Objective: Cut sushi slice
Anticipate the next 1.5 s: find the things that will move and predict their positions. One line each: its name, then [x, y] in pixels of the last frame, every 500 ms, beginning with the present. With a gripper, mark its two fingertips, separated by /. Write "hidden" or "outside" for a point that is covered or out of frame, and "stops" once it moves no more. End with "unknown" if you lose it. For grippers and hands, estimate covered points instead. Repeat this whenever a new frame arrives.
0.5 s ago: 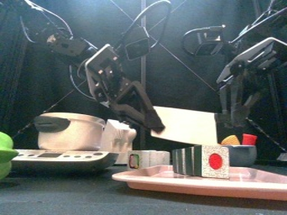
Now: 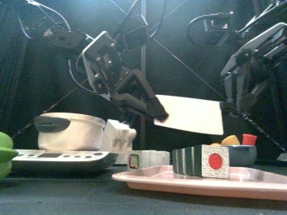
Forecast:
cream toy cleaver with black handle: [194, 113] [200, 124] [198, 134] [196, 146]
left gripper: [165, 119]/[162, 118] [170, 129]/[166, 127] [170, 141]/[166, 139] [168, 155]/[164, 153]
right gripper: [241, 114]/[232, 114] [248, 125]/[238, 125] [249, 134]/[239, 134] [248, 145]/[238, 144]

